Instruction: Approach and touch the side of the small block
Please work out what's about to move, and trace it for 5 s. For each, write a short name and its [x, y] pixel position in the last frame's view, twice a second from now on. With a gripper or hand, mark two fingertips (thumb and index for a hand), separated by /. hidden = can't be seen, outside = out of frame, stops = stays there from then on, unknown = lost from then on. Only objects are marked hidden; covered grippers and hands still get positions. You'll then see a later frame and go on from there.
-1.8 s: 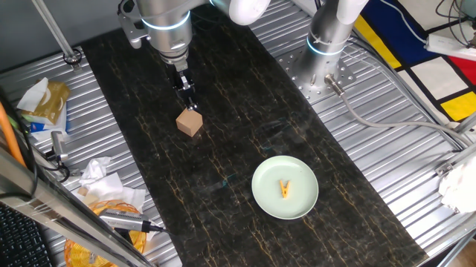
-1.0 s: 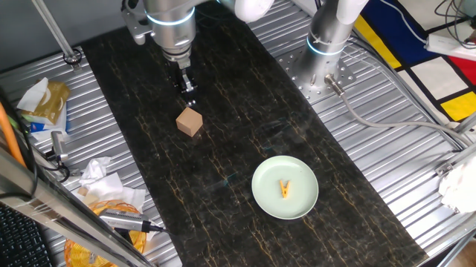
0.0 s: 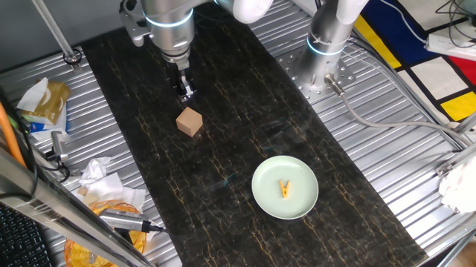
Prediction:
gripper: [183, 99]/[183, 99] [184, 100]/[183, 99] [186, 103]/[181, 95] [189, 108]/[177, 91] [189, 112]/[176, 94] [189, 114]/[176, 96] [191, 114]/[177, 97] [191, 115]/[178, 99] [191, 118]/[177, 102] stops

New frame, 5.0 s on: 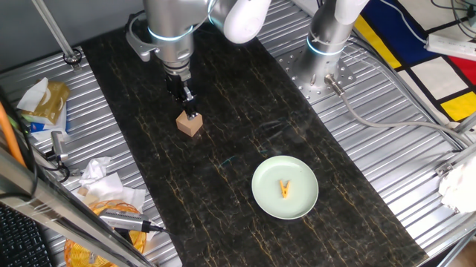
white power strip: [453, 47] [453, 47] [453, 47] [453, 47] [453, 47] [453, 47] [453, 47] [453, 47] [454, 48] [453, 48] [444, 49]
hand on the left: outside outside outside outside [433, 132]/[424, 128] [444, 127]/[435, 122] [459, 184]/[448, 176] [463, 204]/[451, 195] [461, 201]/[450, 193] [462, 198]/[450, 193] [461, 197]/[450, 194]
hand on the right: outside outside outside outside [436, 208]/[428, 190] outside outside [463, 86]/[461, 73] [437, 64]/[441, 50] [418, 49]/[424, 38] [419, 55]/[425, 51]
gripper: [190, 119]/[177, 103] [190, 119]/[177, 104] [191, 121]/[178, 106] [191, 122]/[178, 107] [191, 124]/[178, 109] [190, 125]/[177, 110] [189, 126]/[177, 111] [190, 129]/[179, 114] stops

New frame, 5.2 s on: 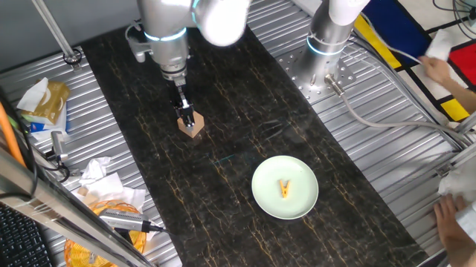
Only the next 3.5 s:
white power strip: [438, 50] [440, 53] [441, 53] [444, 55] [451, 59] stops
hand on the right: [419, 59]/[427, 57] [438, 79]/[442, 73] [433, 79]/[438, 74] [441, 79]/[447, 75] [453, 82]/[458, 78] [441, 86]/[443, 81] [454, 91]/[456, 81] outside
gripper: [190, 131]/[181, 116] [191, 130]/[179, 114] [191, 128]/[179, 111] [193, 124]/[180, 107] [198, 119]/[185, 102] [202, 117]/[189, 99] [205, 115]/[193, 97] [206, 114]/[193, 96]

